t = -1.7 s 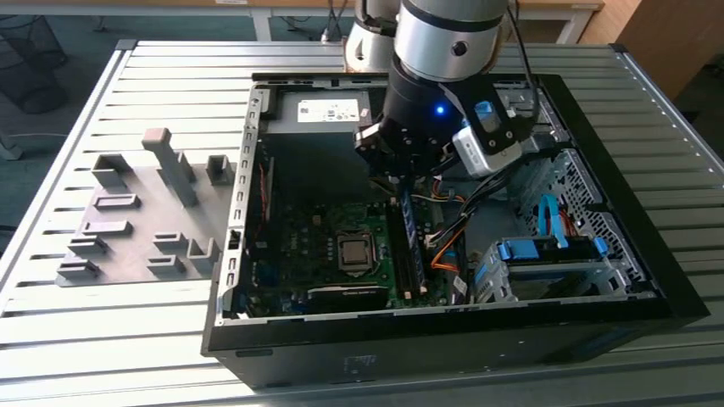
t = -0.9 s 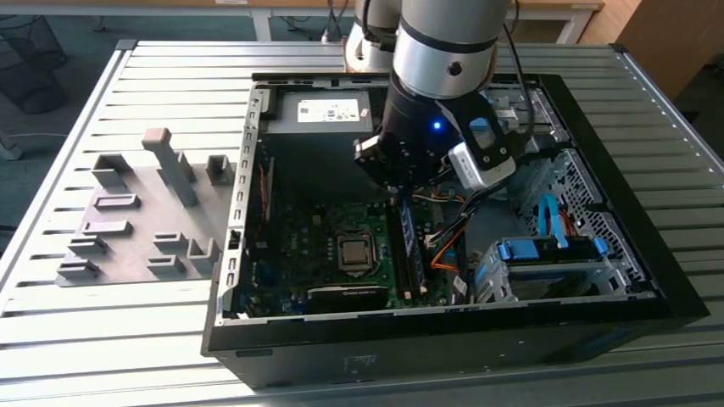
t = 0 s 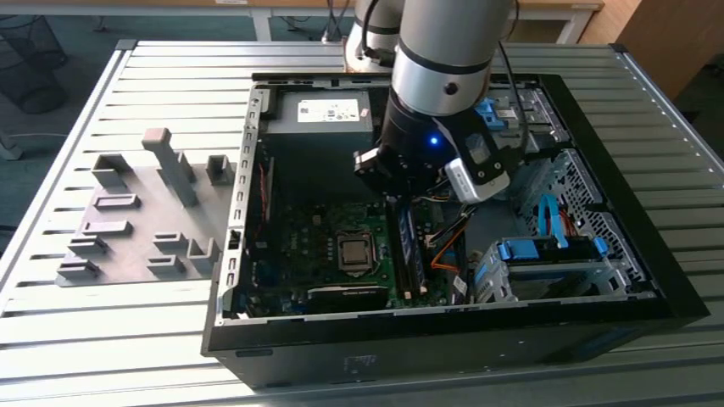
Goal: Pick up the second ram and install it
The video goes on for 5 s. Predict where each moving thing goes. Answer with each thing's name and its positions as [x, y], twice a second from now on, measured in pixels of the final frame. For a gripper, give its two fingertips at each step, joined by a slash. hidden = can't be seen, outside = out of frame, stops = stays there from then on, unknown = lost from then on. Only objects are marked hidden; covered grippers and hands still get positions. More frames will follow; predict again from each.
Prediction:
gripper: [398, 223]/[395, 223] [398, 227]/[395, 227] [398, 228]/[395, 228] [398, 229]/[395, 229] [398, 233]/[395, 233] [397, 237]/[394, 236] [396, 240]/[393, 239] [396, 243]/[393, 243] stops

